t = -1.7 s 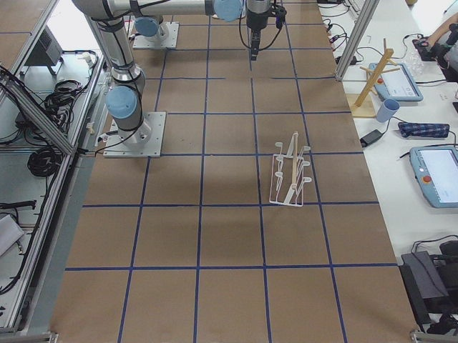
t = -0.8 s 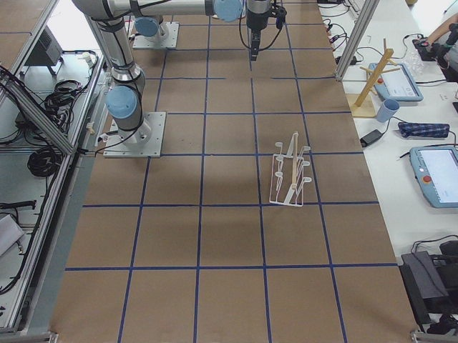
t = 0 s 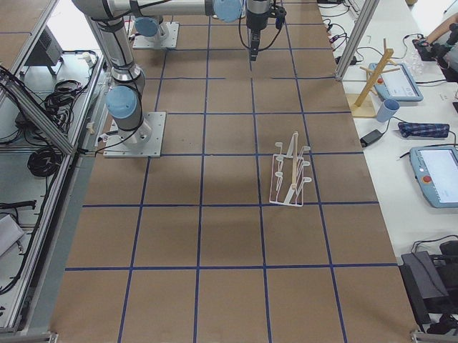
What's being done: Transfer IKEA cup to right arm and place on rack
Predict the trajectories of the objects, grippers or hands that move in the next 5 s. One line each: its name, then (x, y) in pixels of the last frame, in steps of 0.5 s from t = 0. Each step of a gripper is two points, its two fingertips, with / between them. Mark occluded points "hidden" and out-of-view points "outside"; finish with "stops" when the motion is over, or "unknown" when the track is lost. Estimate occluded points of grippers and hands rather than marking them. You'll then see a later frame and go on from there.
robot's left gripper: outside outside outside outside outside outside outside outside/(241, 1) outside/(241, 3) (246, 3)/(240, 6) (244, 6)/(241, 7)

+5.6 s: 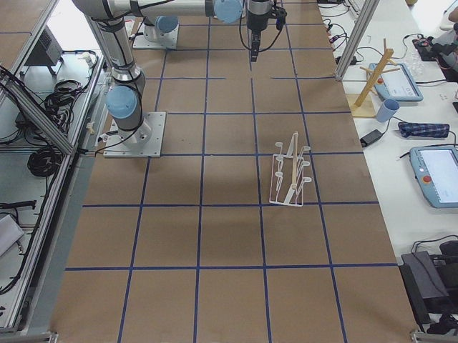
robot's left gripper: (242, 3)/(242, 3) outside outside outside outside (264, 4)/(264, 4) (264, 10)/(264, 10) (258, 16)/(259, 15) stops
robot's right gripper: (255, 47)/(254, 61) (255, 47)/(254, 61) (255, 47)/(254, 61) (256, 48)/(256, 62) (259, 51)/(258, 69) (257, 52)/(253, 76) (256, 36)/(251, 62) (263, 24)/(257, 49) (265, 14)/(259, 37) (265, 4)/(259, 27) (264, 1)/(259, 24)

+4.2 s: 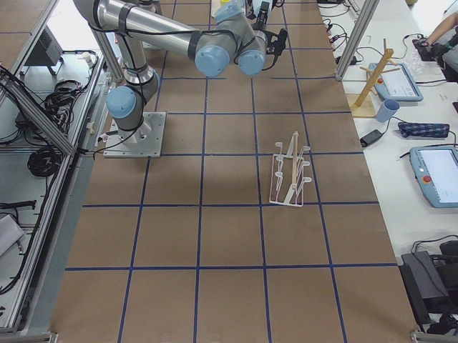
light blue cup: (262, 6) (262, 6) (261, 6) (261, 6) (263, 8) (265, 10) (267, 26) (270, 65) (273, 104) (277, 128) (280, 137)
robot's left gripper: (258, 16)/(258, 15) (257, 16)/(258, 16) (257, 17)/(257, 16) (257, 17)/(257, 16) (257, 17)/(258, 16) (256, 18)/(263, 8) (256, 14)/outside (252, 17)/(262, 8) (251, 12)/(257, 13) outside/(250, 4) outside
robot's right gripper: (265, 7)/(259, 30) (265, 3)/(260, 26) outside/(260, 22) (264, 1)/(261, 19) (265, 2)/(262, 18) (270, 0)/(266, 17) (270, 20)/(268, 37) (267, 66)/(268, 82) (275, 102)/(278, 115) (283, 120)/(287, 132) (284, 128)/(288, 141)

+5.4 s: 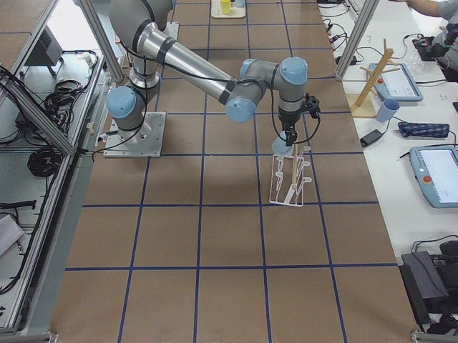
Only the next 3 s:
robot's left gripper: outside/(233, 4) outside/(228, 4) outside outside stops
robot's right gripper: (286, 133)/(289, 145) (287, 128)/(292, 145) (272, 105)/(277, 122) (248, 83)/(250, 101) (248, 62)/(250, 79) (253, 42)/(255, 57) (254, 40)/(256, 55)

